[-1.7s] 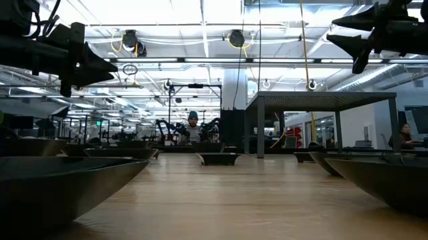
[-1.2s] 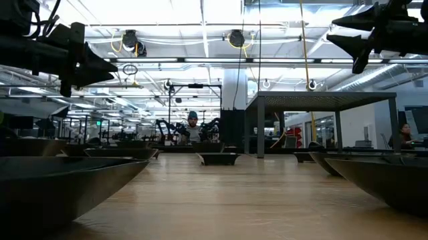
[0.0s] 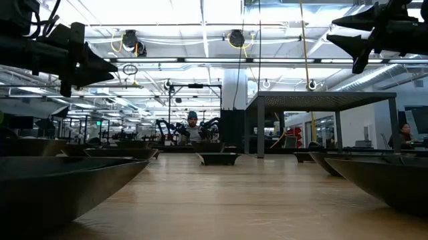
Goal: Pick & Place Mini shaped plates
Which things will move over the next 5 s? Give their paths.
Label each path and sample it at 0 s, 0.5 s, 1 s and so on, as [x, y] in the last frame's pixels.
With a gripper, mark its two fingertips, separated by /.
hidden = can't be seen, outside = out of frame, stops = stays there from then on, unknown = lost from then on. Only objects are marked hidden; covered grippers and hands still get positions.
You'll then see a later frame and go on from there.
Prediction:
robot's right gripper: [332, 22]/[328, 36] [331, 31]/[331, 43] [328, 32]/[326, 46] [322, 36]/[320, 50] [313, 42]/[311, 54] [317, 55]/[317, 64] [386, 102]/[386, 109] [401, 127]/[389, 125] [381, 144]/[385, 141] [394, 164]/[404, 159] [391, 164]/[392, 163]

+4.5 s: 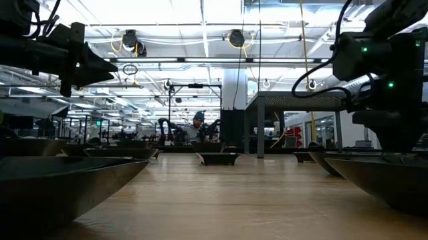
small black deep dish: [372, 159] [372, 155] [362, 126] [314, 74] [313, 73] [330, 88] hidden hidden hidden hidden hidden
robot's right gripper: [394, 164]/[404, 159] [391, 164]/[392, 163] [375, 116]/[375, 116] [307, 57]/[307, 57] [311, 75]/[311, 75] [335, 92]/[335, 92] [331, 92]/[334, 92] [309, 59]/[316, 63] [290, 57]/[292, 60] [282, 57]/[285, 61] [251, 33]/[252, 49]

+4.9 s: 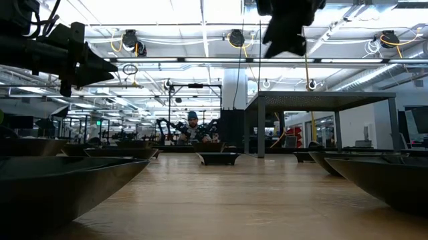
small black footed plate: [308, 157] [308, 157] [308, 157] [308, 157] [307, 157] [313, 142] [296, 69] [306, 62] [323, 79] [337, 72] [339, 85]
robot's right gripper: [262, 43]/[265, 56] [256, 64]/[260, 79] [292, 108]/[291, 109] [299, 148]/[298, 145] [303, 166]/[303, 160] [311, 160]/[311, 160] [287, 59]/[287, 59] [296, 58]/[296, 58] [312, 76]/[312, 76] [326, 70]/[326, 70] [327, 85]/[327, 85]

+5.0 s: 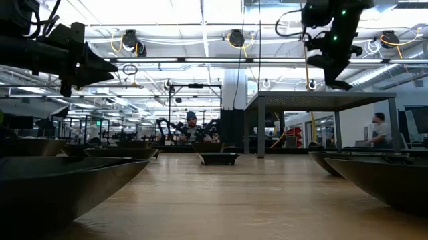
black hexagonal dish: hidden hidden hidden hidden hidden hidden hidden hidden hidden [373, 63] [347, 71]
robot's right gripper: [327, 85]/[327, 85] [323, 89]/[323, 89] [325, 90]/[325, 89] [324, 89]/[327, 87] [318, 74]/[321, 75] [422, 85]/[419, 90] outside outside outside [351, 64]/[351, 64] [291, 50]/[291, 50]

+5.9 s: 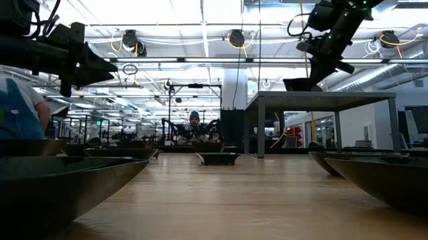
robot's right gripper: [309, 86]/[309, 86] [308, 85]/[312, 87] [295, 51]/[300, 57] outside outside [282, 4]/[280, 15] outside outside outside outside outside

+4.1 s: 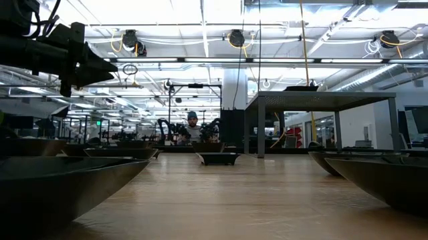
small black shallow plate: hidden hidden hidden hidden hidden [320, 43] [330, 68] [329, 77] [338, 78] [323, 83] [324, 74]
robot's right gripper: outside outside outside outside [319, 54]/[319, 54] [328, 42]/[328, 42] [339, 71]/[339, 71] [332, 73]/[332, 73] [346, 76]/[346, 76] [332, 85]/[332, 85] [334, 80]/[334, 80]

